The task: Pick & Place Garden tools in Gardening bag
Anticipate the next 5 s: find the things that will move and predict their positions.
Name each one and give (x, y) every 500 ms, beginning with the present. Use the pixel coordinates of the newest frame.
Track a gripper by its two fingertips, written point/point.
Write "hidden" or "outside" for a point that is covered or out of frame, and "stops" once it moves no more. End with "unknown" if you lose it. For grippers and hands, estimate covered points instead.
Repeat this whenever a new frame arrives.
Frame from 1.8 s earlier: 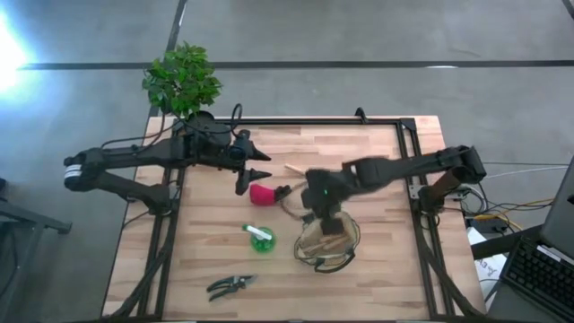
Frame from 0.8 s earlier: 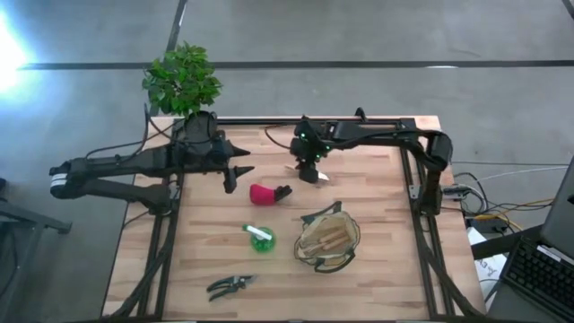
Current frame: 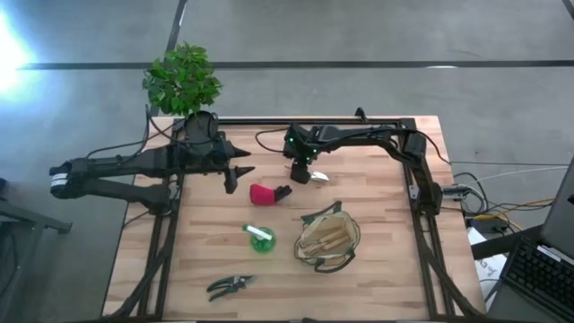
wooden-handled trowel: (308, 172) (309, 168) (315, 159) (318, 170) (321, 220) (326, 237) (330, 239) (331, 241) stops
robot's left gripper: (250, 155)/(254, 168) (250, 155)/(254, 168) (250, 155)/(254, 167) (250, 153)/(254, 165) (250, 153)/(254, 165) (250, 152)/(255, 165) (250, 151)/(255, 164) (250, 151)/(255, 163) (250, 151)/(255, 164) (243, 161)/(248, 172) (234, 193)/(236, 203)
robot's right gripper: (292, 171)/(294, 163) (293, 170)/(294, 167) (297, 158)/(297, 156) (304, 176)/(303, 173) (304, 224)/(303, 221) (311, 235)/(310, 232) (319, 243)/(318, 240) (314, 245)/(314, 243) (317, 247)/(315, 236) (320, 238)/(317, 227) (331, 219)/(330, 208)

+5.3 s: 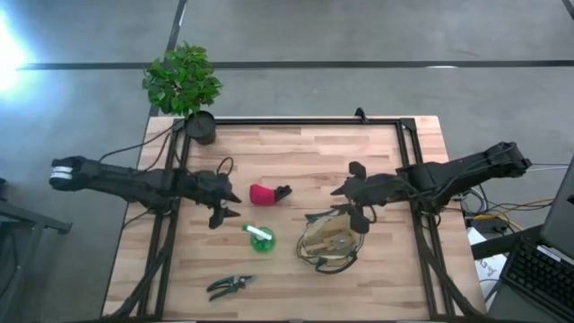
green spray bottle: (261, 238) (261, 238) (261, 238) (261, 238) (267, 233) (274, 228) (280, 223) (308, 226) (314, 230) (314, 232) (311, 237)
robot's left gripper: (240, 203)/(240, 215) (242, 214)/(240, 227) (248, 218)/(243, 232) (253, 224)/(247, 237) (258, 224)/(252, 238) (257, 226)/(255, 230) (269, 209)/(268, 212) (299, 212)/(299, 216) (312, 223)/(311, 227) (307, 218)/(307, 222) (305, 224)/(305, 227)
robot's right gripper: (331, 206)/(331, 196) (336, 191)/(337, 181) (335, 185)/(337, 176) (335, 185)/(337, 176) (335, 185)/(337, 176) (335, 185)/(337, 177) (340, 179)/(342, 172) (348, 160)/(352, 154) stops

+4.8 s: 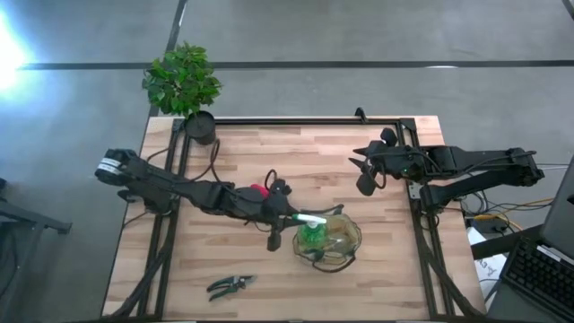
green spray bottle: (311, 232) (309, 240) (305, 243) (302, 243) (302, 243) (303, 243) (303, 242) (304, 240) stops
robot's left gripper: (305, 218)/(305, 222) (302, 229)/(302, 232) (297, 231)/(297, 234) (292, 232)/(292, 235) (291, 234)/(290, 242) (282, 226)/(278, 242) (248, 185)/(253, 199) (248, 184)/(251, 197) (255, 187)/(257, 201) (259, 193)/(260, 207) (262, 189)/(263, 195)

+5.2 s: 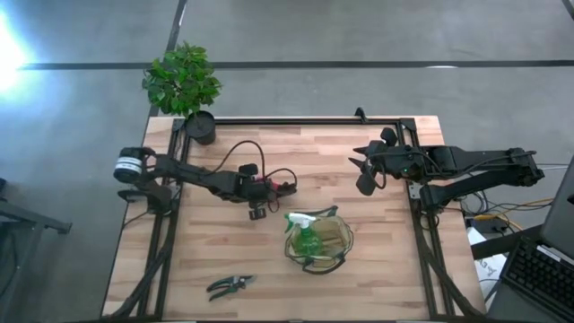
pink and black gloves: (276, 191) (271, 167) (287, 171) (304, 177) (315, 180) (318, 179) (323, 177) (333, 214) (331, 220) (327, 224) (328, 230)
robot's left gripper: (261, 191)/(261, 192) (257, 172)/(258, 174) (281, 178)/(281, 179) (295, 184)/(294, 185) (309, 184)/(309, 185) (313, 183)/(312, 185) (310, 180)/(309, 187) (295, 164)/(296, 176) stops
robot's right gripper: (349, 159)/(353, 151) (349, 160)/(353, 152) (336, 170)/(338, 163) (323, 184)/(323, 174) (320, 187)/(319, 170) (320, 188)/(319, 179) (326, 178)/(326, 177) (335, 213)/(335, 213) (332, 222)/(332, 221) (331, 227)/(330, 225) (333, 233)/(332, 229)

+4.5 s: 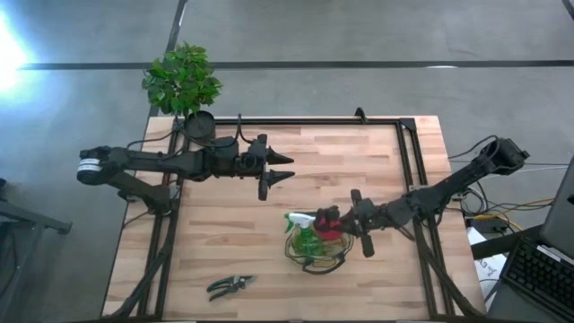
pink and black gloves: (327, 224) (328, 230) (329, 236) (330, 241) stops
robot's left gripper: (293, 162)/(294, 173) (293, 162)/(294, 173) (293, 162)/(294, 173) (293, 162)/(294, 173) (290, 162)/(290, 173) (290, 162)/(291, 173) (289, 163)/(290, 174) (287, 166)/(288, 176) (273, 190)/(273, 190) (251, 232)/(252, 234) (235, 240)/(238, 247)
robot's right gripper: (331, 227)/(330, 225) (333, 233)/(332, 229) (334, 237)/(332, 226) (330, 234)/(327, 220) (326, 208)/(326, 202) (326, 196)/(326, 194) (326, 198)/(326, 198) (332, 197)/(332, 194) (349, 191)/(349, 191) (356, 188)/(356, 187) (357, 185)/(357, 185)

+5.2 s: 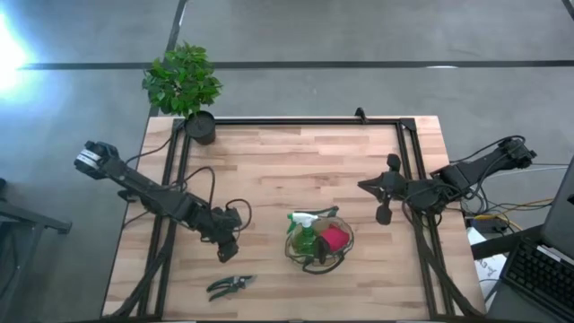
pruning shears: (231, 285) (231, 285) (231, 285) (231, 285) (231, 285) (235, 280) (260, 256) (282, 258) (302, 222) (314, 170) (314, 164)
robot's left gripper: (234, 239)/(237, 247) (229, 247)/(232, 254) (228, 263)/(231, 271) (217, 277)/(220, 285) (218, 279)/(221, 287) (220, 279)/(220, 281) (251, 247)/(251, 250) (282, 251)/(281, 255) (303, 219)/(303, 222) (300, 167)/(302, 170) (301, 162)/(303, 164)
robot's right gripper: (358, 185)/(358, 184) (358, 181)/(359, 181) (359, 178)/(359, 177) (360, 174)/(360, 174) (360, 173)/(361, 173) (360, 173)/(361, 173) (360, 173)/(361, 173) (360, 173)/(360, 172) (358, 171)/(358, 170) (343, 177)/(343, 177) (325, 178)/(328, 171)

